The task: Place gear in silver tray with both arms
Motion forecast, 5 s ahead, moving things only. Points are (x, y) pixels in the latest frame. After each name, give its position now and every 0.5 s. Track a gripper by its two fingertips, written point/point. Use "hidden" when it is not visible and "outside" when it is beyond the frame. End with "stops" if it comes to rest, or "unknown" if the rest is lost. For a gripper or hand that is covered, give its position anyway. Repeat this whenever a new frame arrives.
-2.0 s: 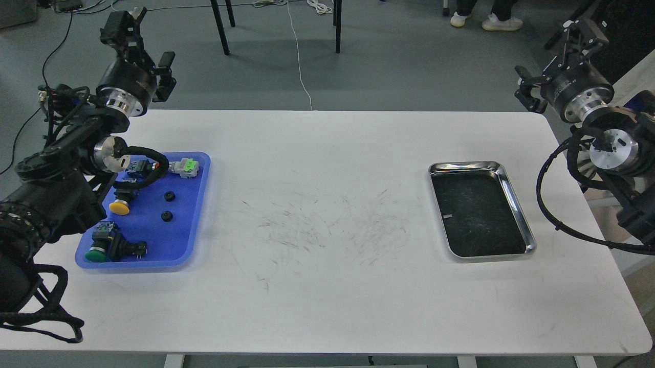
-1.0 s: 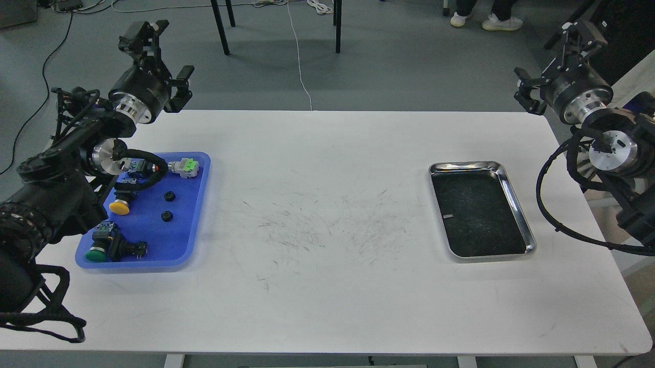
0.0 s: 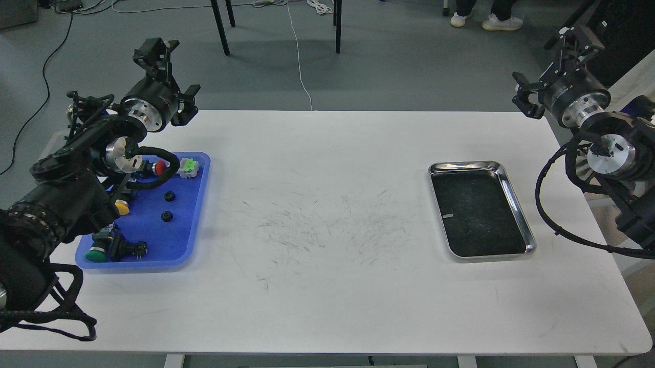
robot's left gripper: (178, 43)/(199, 83) (161, 43)/(182, 83) (151, 47)/(170, 87) (148, 44)/(168, 85) (136, 40)/(155, 82) (151, 52)/(165, 95) (125, 37)/(153, 79) (87, 38)/(123, 74) (73, 58)/(118, 87) (119, 73)/(146, 110) (114, 49)/(114, 90)
robot's right gripper: (555, 28)/(520, 71) (559, 28)/(524, 70) (562, 31)/(525, 72) (564, 31)/(527, 73) (565, 36)/(529, 77) (566, 38)/(530, 79) (562, 44)/(528, 85) (566, 45)/(532, 86) stops

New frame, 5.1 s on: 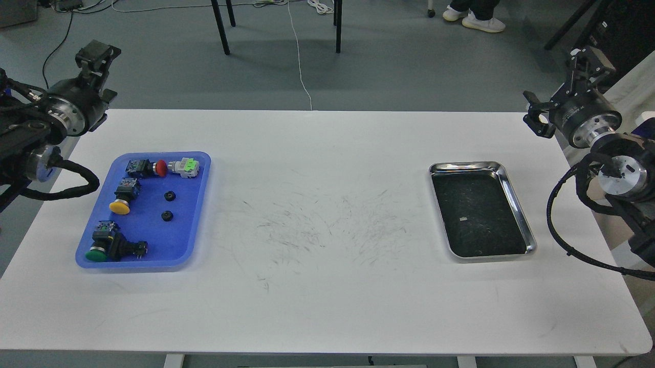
robot's left gripper: (119, 50)/(117, 89) (156, 66)/(133, 92) (183, 66)/(145, 70) (202, 112)/(166, 101) (189, 156)/(157, 143) (193, 186)/(168, 170) (189, 191)/(165, 173) (185, 198)/(162, 181) (191, 193)/(168, 177) (186, 199)/(164, 185) (180, 202)/(164, 192)

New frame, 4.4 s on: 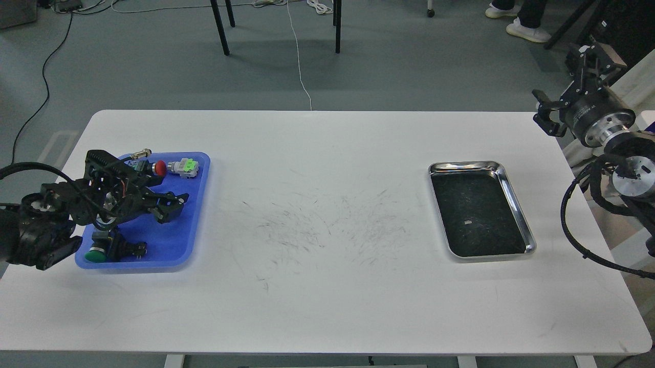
small black gear: (170, 196) (171, 197) (171, 198) (172, 198) (168, 195) (155, 164) (216, 86) (342, 160) (364, 192) (366, 210) (384, 234)
robot's left gripper: (187, 197)/(164, 182) (180, 202)/(164, 192) (179, 202)/(169, 195) (178, 200)/(172, 196) (171, 193)/(168, 192) (156, 159)/(153, 158) (224, 75)/(222, 74) (354, 153)/(353, 153) (367, 193)/(367, 192) (373, 218)/(372, 217) (389, 234)/(387, 232)
robot's right gripper: (574, 47)/(540, 89) (574, 49)/(540, 91) (576, 49)/(542, 91) (575, 49)/(541, 92) (574, 49)/(541, 92) (574, 50)/(541, 92) (578, 49)/(545, 91) (600, 40)/(563, 83) (610, 37)/(574, 82) (618, 36)/(582, 81) (624, 29)/(589, 76)

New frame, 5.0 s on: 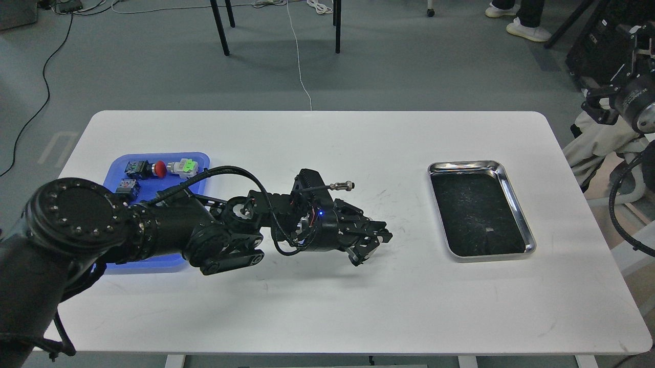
robot's left gripper: (389, 234)/(388, 232) (393, 238)/(390, 233) (397, 241)/(387, 227) (402, 233)/(390, 216) (395, 132)/(369, 120) (305, 7)/(283, 24) outside/(190, 23) outside/(160, 18) outside/(151, 15) outside/(149, 19) (140, 0)/(146, 40)
robot's right gripper: (624, 29)/(589, 75) (623, 29)/(588, 76) (627, 28)/(592, 75) (630, 26)/(594, 74) (644, 21)/(609, 71) (627, 59)/(606, 107) (601, 84)/(594, 129) (539, 95)/(570, 118) (465, 125)/(503, 120) (428, 183)/(456, 158) (401, 213)/(422, 181)

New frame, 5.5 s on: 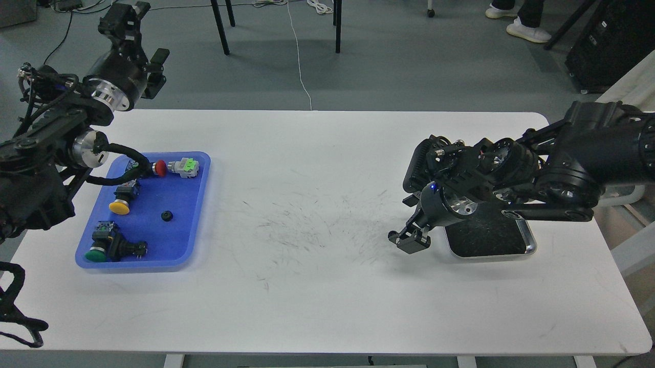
small black gear: (393, 236) (393, 236) (393, 236) (393, 236) (392, 236) (392, 235) (441, 206) (503, 173) (494, 176) (477, 182) (472, 187)
robot's left gripper: (145, 8)/(166, 51) (128, 19)/(157, 60) (123, 23)/(153, 64) (121, 23)/(151, 64) (120, 26)/(151, 66) (120, 29)/(150, 69) (122, 33)/(152, 73) (129, 35)/(158, 75) (121, 32)/(152, 71) stops
robot's right gripper: (397, 244)/(408, 211) (386, 246)/(395, 217) (390, 247)/(398, 222) (388, 249)/(393, 232) (390, 246)/(393, 236) (394, 242)/(394, 241) (436, 166)/(436, 166) (516, 166)/(516, 166) (498, 177)/(498, 177) (477, 183)/(479, 182) (469, 189)/(483, 178)

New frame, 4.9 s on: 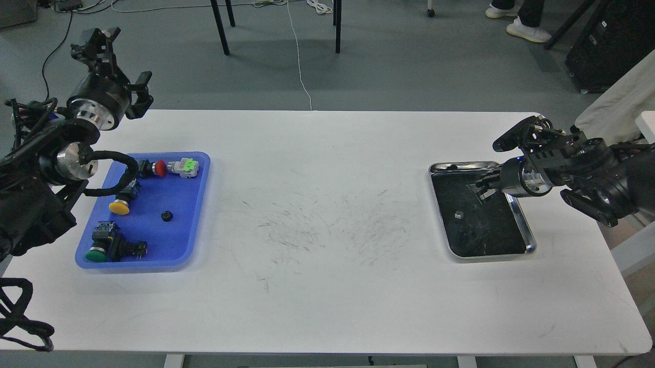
robot's left gripper: (117, 32)/(148, 71) (110, 30)/(142, 70) (91, 50)/(122, 90) (76, 57)/(120, 90) (84, 94)/(126, 123) (48, 95)/(96, 118) (49, 101)/(97, 126) (105, 113)/(116, 152) (54, 102)/(89, 136) (74, 97)/(94, 137) (63, 56)/(73, 100)
robot's right gripper: (471, 191)/(483, 182) (460, 172)/(483, 158) (501, 109)/(530, 103) (527, 30)/(548, 50) outside/(614, 20) outside/(603, 36) (615, 8)/(595, 51) (611, 16)/(590, 58) (610, 19)/(590, 61) (611, 24)/(589, 65) (608, 29)/(587, 69)

